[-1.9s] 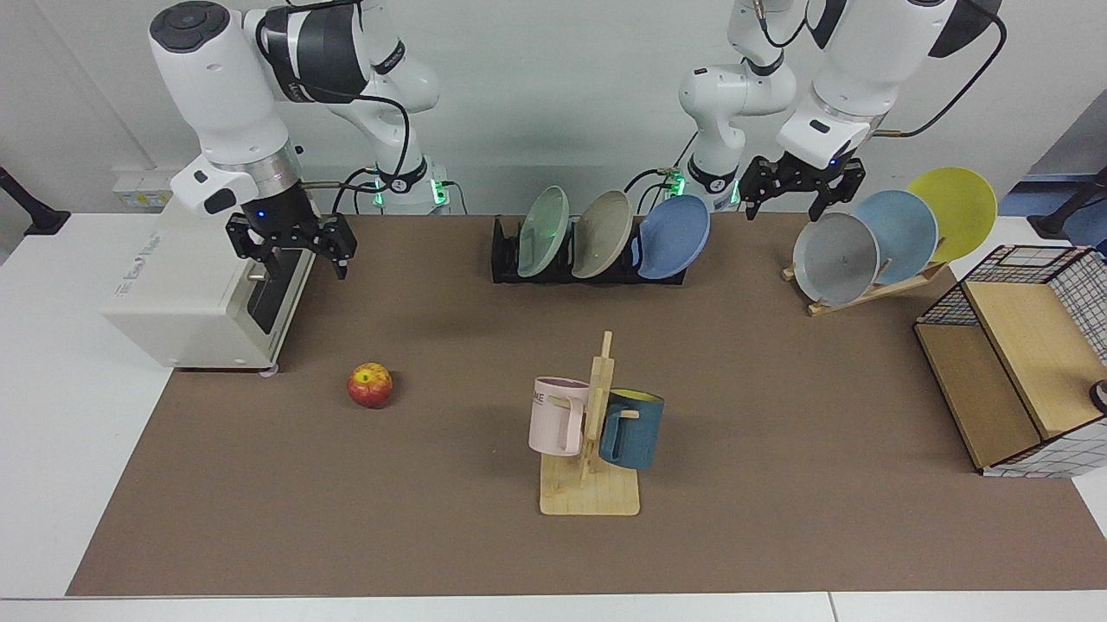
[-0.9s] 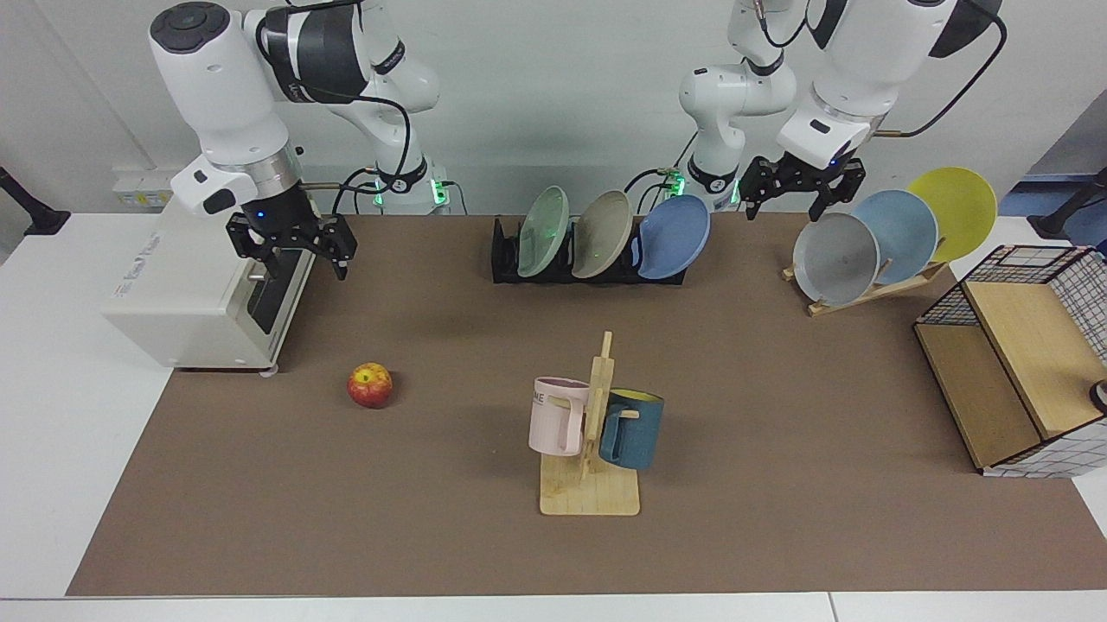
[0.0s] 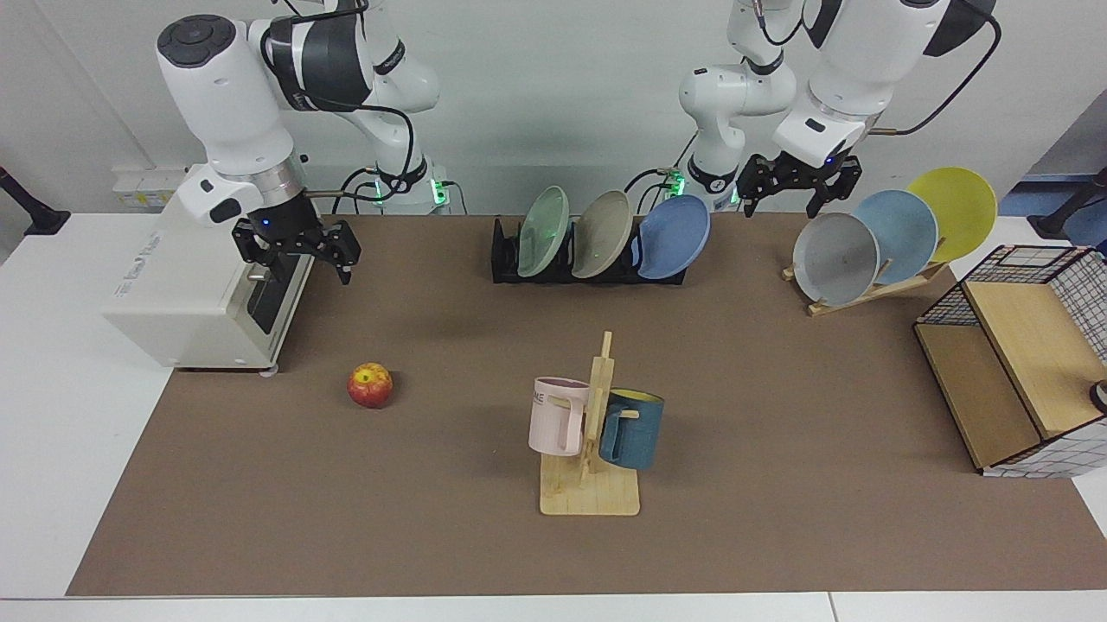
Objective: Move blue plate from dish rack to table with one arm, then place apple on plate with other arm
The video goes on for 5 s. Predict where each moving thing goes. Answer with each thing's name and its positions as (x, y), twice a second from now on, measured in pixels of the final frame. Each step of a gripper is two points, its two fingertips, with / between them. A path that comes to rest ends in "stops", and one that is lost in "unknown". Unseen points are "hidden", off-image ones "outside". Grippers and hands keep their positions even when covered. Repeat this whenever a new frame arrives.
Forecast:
red apple: (370, 385) (370, 385) (370, 385) (370, 385) (368, 385) (361, 378) (341, 353) (320, 322) (306, 286) (299, 280) (309, 278)
blue plate: (671, 237) (671, 237) (671, 237) (671, 237) (671, 237) (669, 237) (666, 236) (669, 232) (685, 242) (692, 277) (679, 323)
robot's left gripper: (749, 214)/(807, 215) (740, 210)/(796, 209) (733, 203)/(787, 202) (707, 209)/(757, 210) (680, 221)/(725, 223) (676, 228)/(710, 229) (680, 228)/(691, 228) (689, 223)/(696, 224) (707, 231)/(715, 232) (718, 269)/(725, 270) (706, 319)/(712, 320)
robot's right gripper: (286, 282)/(347, 283) (293, 327)/(353, 328) (313, 384)/(369, 385) (333, 403)/(385, 403) (343, 396)/(392, 396) (350, 393)/(389, 393) (325, 362)/(368, 362) (306, 332)/(351, 333) (292, 297)/(340, 298) (284, 291)/(332, 292) (294, 291)/(342, 291)

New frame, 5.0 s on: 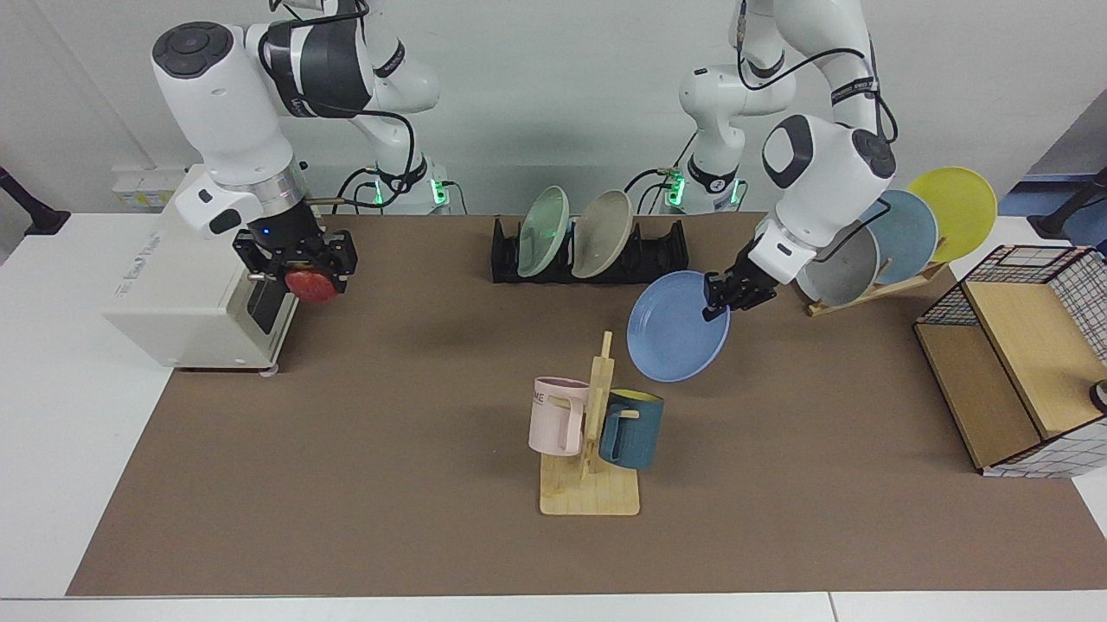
red apple: (310, 278) (315, 276) (336, 274) (374, 272) (431, 285) (508, 291) (569, 318) (576, 332) stops
blue plate: (678, 325) (625, 332) (593, 337) (574, 342) stops
robot's left gripper: (705, 321)/(711, 321) (648, 328)/(655, 330) (616, 328)/(625, 330) (608, 325)/(632, 331) (676, 289)/(716, 294) (748, 240)/(805, 243) (769, 226)/(830, 231) (773, 230)/(835, 235) (776, 227)/(838, 232) stops
robot's right gripper: (294, 291)/(343, 291) (299, 288)/(347, 288) (310, 286)/(358, 285) (354, 282)/(401, 281) (413, 296)/(458, 295) (489, 300)/(532, 301) (552, 326)/(590, 329) (559, 339)/(595, 343) (557, 342)/(596, 347) (554, 329)/(602, 335) (458, 335)/(513, 335)

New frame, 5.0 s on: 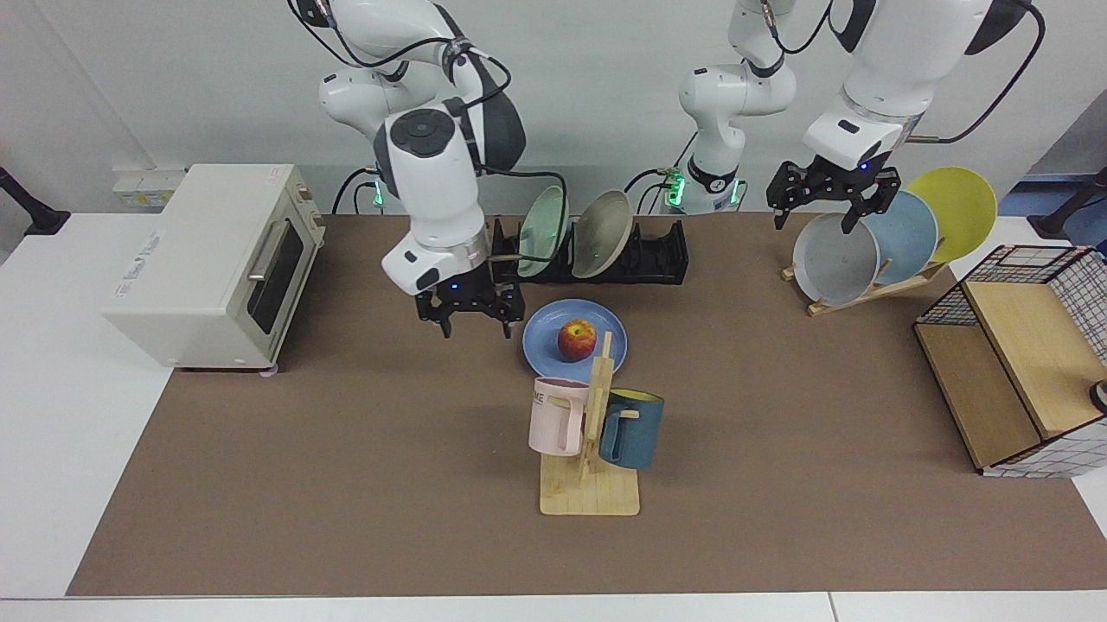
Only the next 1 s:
robot's right gripper: (453, 335)/(508, 336) (319, 346)/(380, 337) (258, 322)/(322, 312)

